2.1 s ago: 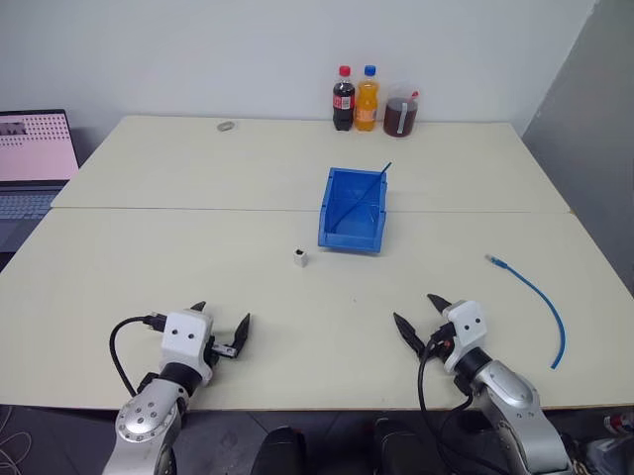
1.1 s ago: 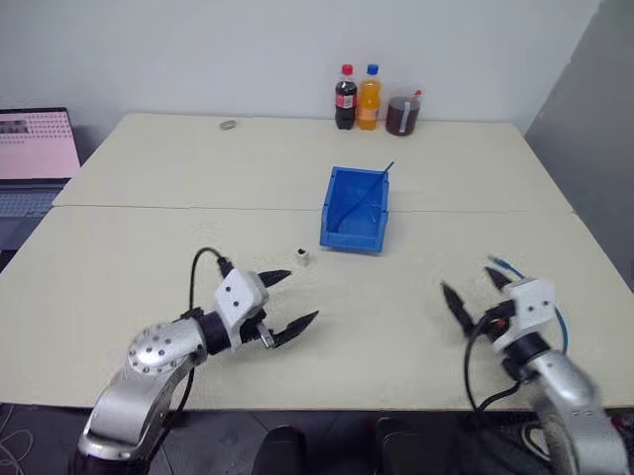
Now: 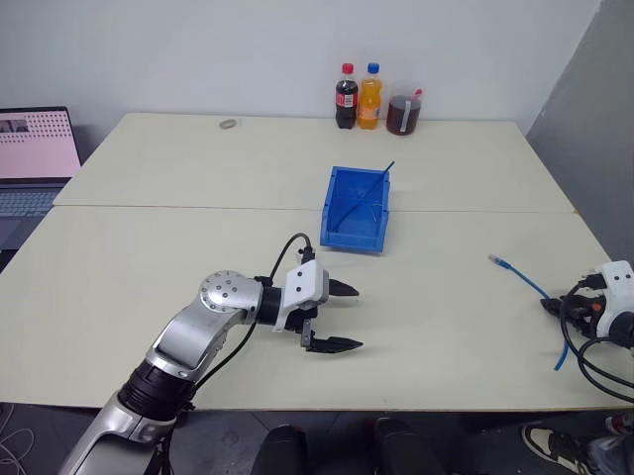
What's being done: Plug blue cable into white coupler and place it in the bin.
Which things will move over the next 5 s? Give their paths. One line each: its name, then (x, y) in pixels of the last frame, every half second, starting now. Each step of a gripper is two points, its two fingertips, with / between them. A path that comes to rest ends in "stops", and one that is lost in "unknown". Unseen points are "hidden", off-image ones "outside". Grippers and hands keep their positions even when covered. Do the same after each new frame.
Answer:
blue ethernet cable: (547, 300) (508, 296) (425, 298) (358, 311) (354, 311) (354, 311) (354, 311) (374, 281) (424, 257) (440, 245) (442, 243)
left gripper: (359, 294)/(364, 344) (324, 295)/(334, 341) (271, 304)/(287, 344) (237, 316)/(256, 354) (256, 307)/(274, 343) (276, 303)/(293, 335) (288, 314)/(295, 327) (307, 298)/(311, 305) (336, 279)/(339, 286) (346, 272)/(348, 279) (348, 270)/(350, 277)
right gripper: (543, 299)/(541, 303) (506, 292)/(505, 296) (420, 292)/(420, 296) (356, 307)/(355, 311) (381, 310)/(381, 350) (383, 298)/(379, 340) (385, 290)/(379, 331) (385, 293)/(375, 332) (377, 278)/(361, 304) (363, 264)/(348, 279) (353, 260)/(346, 270)

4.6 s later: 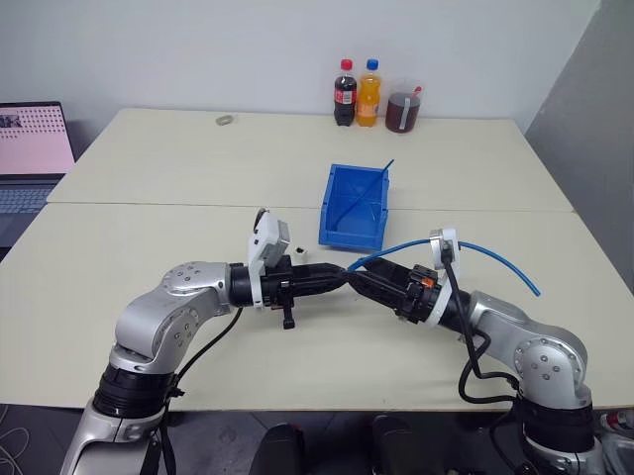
blue ethernet cable: (442, 243) (442, 242) (440, 242) (441, 244) (445, 245) (448, 251) (451, 255) (452, 255) (451, 258) (448, 264) (445, 270)
white coupler: (300, 257) (300, 257) (300, 257) (300, 257) (300, 257) (300, 257) (300, 257) (301, 256) (306, 263) (314, 283) (323, 304)
left gripper: (347, 271)/(349, 278) (349, 269)/(351, 277) (349, 271)/(352, 279) (325, 281)/(337, 298) (288, 295)/(313, 328) (266, 251)/(297, 270) (287, 248)/(317, 268) (298, 249)/(321, 264) (308, 259)/(317, 266) (321, 282)/(326, 293) (335, 305)/(335, 320)
right gripper: (360, 261)/(346, 275) (352, 260)/(346, 269) (350, 261)/(345, 268) (353, 264)/(347, 271) (358, 268)/(353, 275) (364, 274)/(359, 281) (367, 276)/(362, 283) (368, 275)/(363, 282) (366, 278)/(361, 285) (362, 286)/(357, 294) (358, 294)/(353, 302)

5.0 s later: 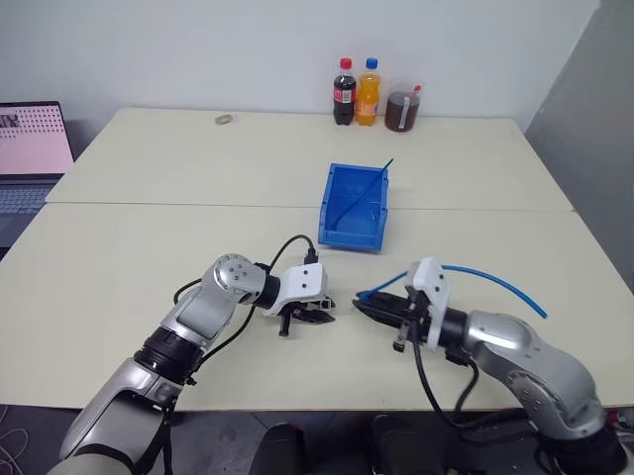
blue ethernet cable: (445, 270) (405, 260) (396, 260) (396, 266) (390, 268) (386, 268) (381, 264) (372, 263) (365, 266) (364, 271) (369, 275)
left gripper: (335, 305)/(335, 320) (338, 308)/(339, 322) (337, 311)/(338, 326) (335, 311)/(336, 326) (335, 311)/(336, 326) (336, 311)/(337, 326) (334, 311)/(335, 326) (329, 315)/(331, 330) (324, 320)/(326, 335) (325, 323)/(327, 338) (324, 317)/(327, 341)
right gripper: (358, 294)/(353, 302) (333, 283)/(327, 293) (330, 286)/(326, 296) (330, 294)/(326, 303) (326, 297)/(322, 306) (324, 300)/(320, 309) (321, 302)/(317, 310) (317, 306)/(313, 313) (311, 310)/(307, 316) (311, 313)/(307, 320) (314, 314)/(310, 322)

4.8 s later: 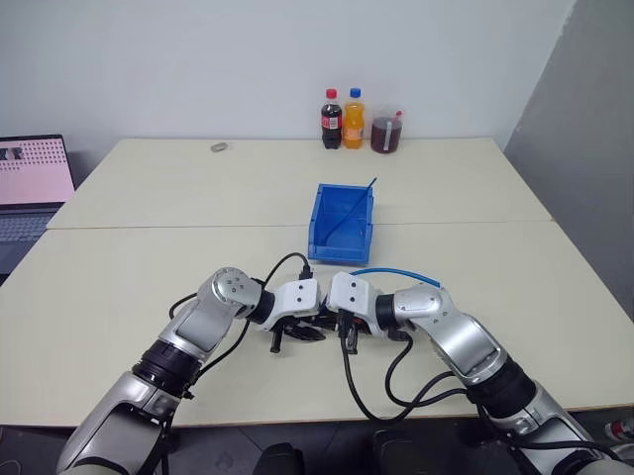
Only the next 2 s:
blue ethernet cable: (364, 272) (377, 279) (398, 252) (393, 192) (385, 174)
white coupler: hidden (321, 331) (336, 310) (337, 248) (335, 223)
left gripper: (324, 323)/(326, 337) (325, 310)/(328, 347) (297, 278)/(309, 318) (283, 258)/(298, 295) (278, 247)/(295, 284)
right gripper: (310, 313)/(306, 320) (320, 316)/(317, 325) (338, 291)/(334, 300) (341, 222)/(337, 228) (340, 200)/(337, 205)

